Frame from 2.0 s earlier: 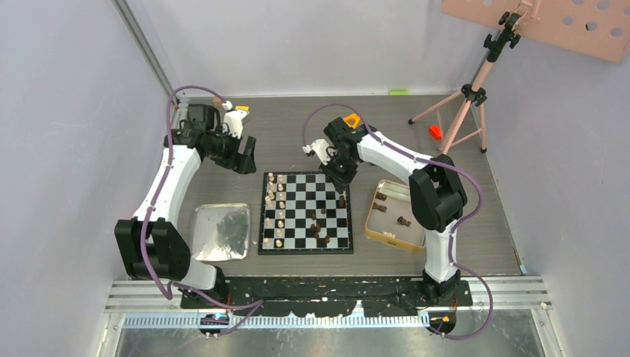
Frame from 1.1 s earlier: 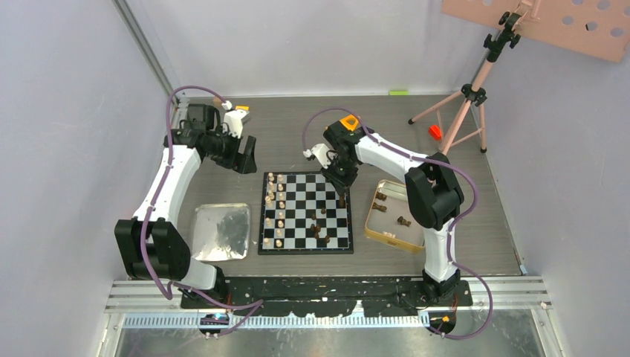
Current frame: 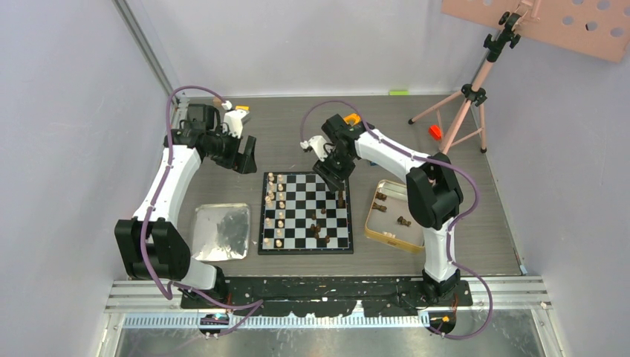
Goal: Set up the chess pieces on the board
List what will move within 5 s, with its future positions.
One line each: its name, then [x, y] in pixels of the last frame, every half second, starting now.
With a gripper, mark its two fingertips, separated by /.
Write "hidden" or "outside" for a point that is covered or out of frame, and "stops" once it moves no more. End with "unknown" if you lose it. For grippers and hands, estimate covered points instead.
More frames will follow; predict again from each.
dark chess piece: [325, 240] [325, 240] [325, 240] [325, 240] [325, 240] [325, 240] [325, 240] [325, 240] [325, 240] [329, 240] [339, 242]
robot's right gripper: [332, 192]/[339, 182] [319, 201]/[325, 190] [321, 211]/[325, 201] [323, 211]/[324, 208] [327, 212]/[328, 211] [331, 212]/[332, 211] [329, 217]/[335, 204] [327, 239]/[329, 225] [325, 240]/[327, 231] [335, 240]/[336, 237] [344, 243]/[344, 239]

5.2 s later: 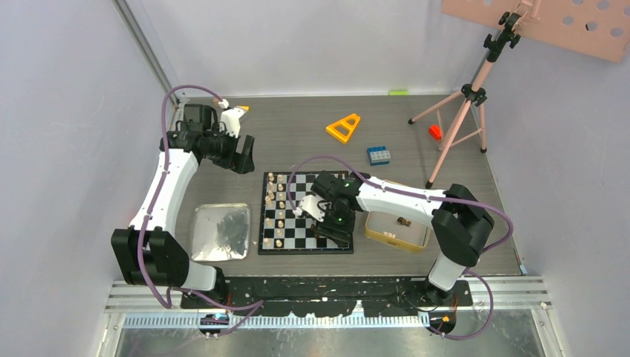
dark chess piece: [317, 229] [317, 229] [317, 229] [317, 229] [332, 227] [341, 229] stops
dark chess pawn: [316, 235] [316, 235] [316, 235] [316, 235] [316, 235] [316, 235] [316, 235] [316, 235] [316, 235] [319, 236] [328, 241]
robot's right gripper: [340, 244]/[343, 231] [319, 230]/[323, 217] [316, 229]/[320, 219] [317, 228]/[319, 223] [332, 223]/[333, 220] [341, 229]/[342, 225] [341, 231]/[343, 224] [325, 227]/[330, 212] [316, 239]/[319, 226] [316, 236]/[317, 234] [331, 242]/[331, 241]

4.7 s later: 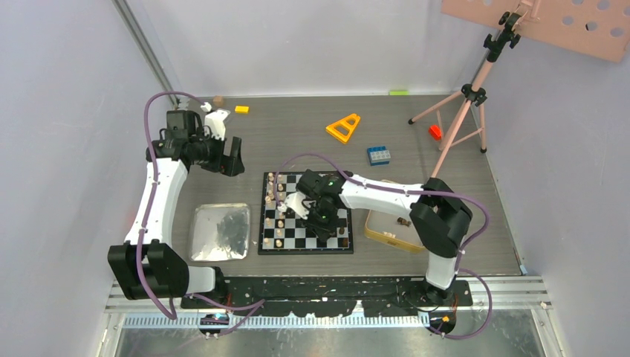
dark chess pawn: hidden [313, 228] hidden hidden hidden [328, 228] [332, 233] stops
robot's right gripper: [324, 239]/[324, 238] [332, 244]/[333, 242] [319, 238]/[323, 223] [311, 234]/[314, 222] [311, 227]/[311, 225] [327, 229]/[327, 227] [330, 232]/[331, 230] [328, 237]/[332, 226] [312, 222]/[317, 207] [311, 222]/[315, 211] [315, 219]/[316, 216]

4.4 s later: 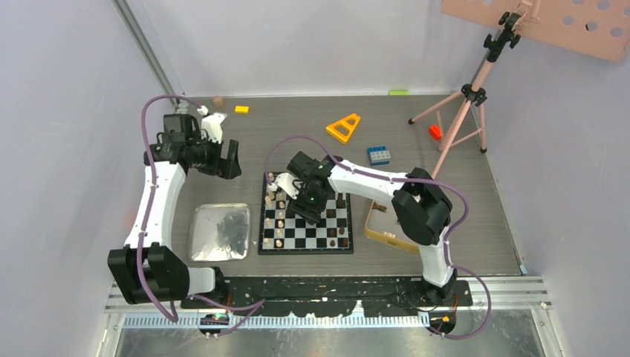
dark chess pawn: [314, 217] [320, 219] [327, 220] [331, 222] stops
dark chess pawn: hidden hidden [406, 223] [406, 223] [406, 223] [406, 223] [406, 223] [406, 223] [404, 223] [382, 201] [342, 177]
dark chess pawn: hidden hidden [401, 219] [401, 219] [401, 219] [401, 219] [401, 219] [401, 219] [401, 219] [399, 210] [397, 203]
robot's left gripper: [217, 164]/[240, 171] [217, 166]/[240, 172] [218, 166]/[241, 172] [219, 166]/[242, 172] [219, 166]/[242, 172] [220, 166]/[244, 172] [227, 166]/[249, 172] [232, 163]/[253, 169] [233, 164]/[254, 170] [232, 164]/[253, 170] [224, 163]/[247, 167]
robot's right gripper: [311, 223]/[315, 210] [313, 218]/[314, 216] [327, 222]/[328, 220] [330, 223]/[331, 220] [329, 225]/[332, 218] [335, 204]/[341, 192] [390, 200]/[403, 191] [394, 219]/[403, 213] [398, 220]/[400, 218] [385, 194]/[387, 192] [335, 173]/[336, 171]

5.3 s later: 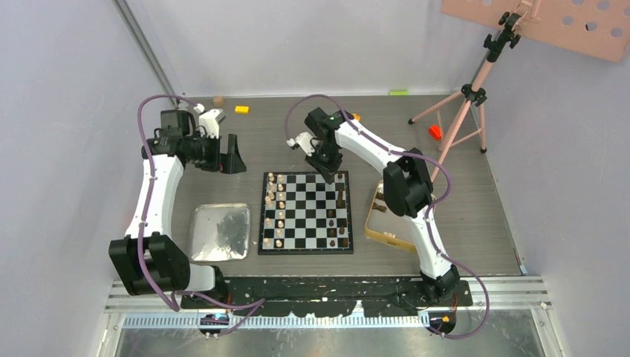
dark chess piece: hidden hidden hidden hidden [424, 214] [424, 214] [424, 214] [424, 214] [408, 196] [366, 185] [339, 198]
robot's left gripper: [222, 164]/[245, 167] [223, 164]/[245, 167] [223, 164]/[245, 167] [223, 164]/[245, 167] [224, 163]/[246, 168] [236, 161]/[257, 168] [245, 162]/[264, 170] [245, 162]/[264, 170] [245, 162]/[264, 170] [246, 156]/[266, 164] [249, 153]/[268, 160]
robot's right gripper: [328, 182]/[330, 180] [329, 184]/[330, 182] [329, 187]/[331, 184] [328, 189]/[332, 182] [334, 181]/[341, 170] [399, 203]/[409, 195] [413, 215]/[421, 207] [421, 214]/[424, 210] [409, 196]/[411, 194] [350, 179]/[351, 178] [335, 197]/[335, 195]

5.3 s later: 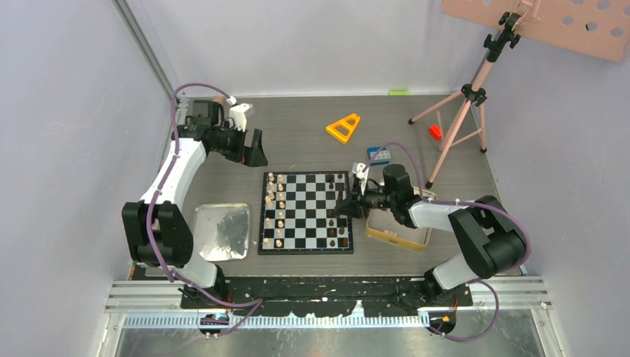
dark chess piece: [338, 210] [341, 218] [342, 220] stops
dark chess pawn: hidden hidden hidden hidden hidden [397, 209] [397, 209] [396, 209] [392, 207] [379, 195] [331, 187]
robot's right gripper: [336, 209]/[337, 208] [339, 216]/[340, 214] [339, 218]/[340, 215] [339, 223]/[341, 216] [339, 218]/[342, 207] [359, 192]/[364, 182] [395, 209]/[400, 201] [397, 209]/[401, 202] [393, 210]/[396, 204] [387, 198]/[388, 196] [323, 184]/[323, 182]

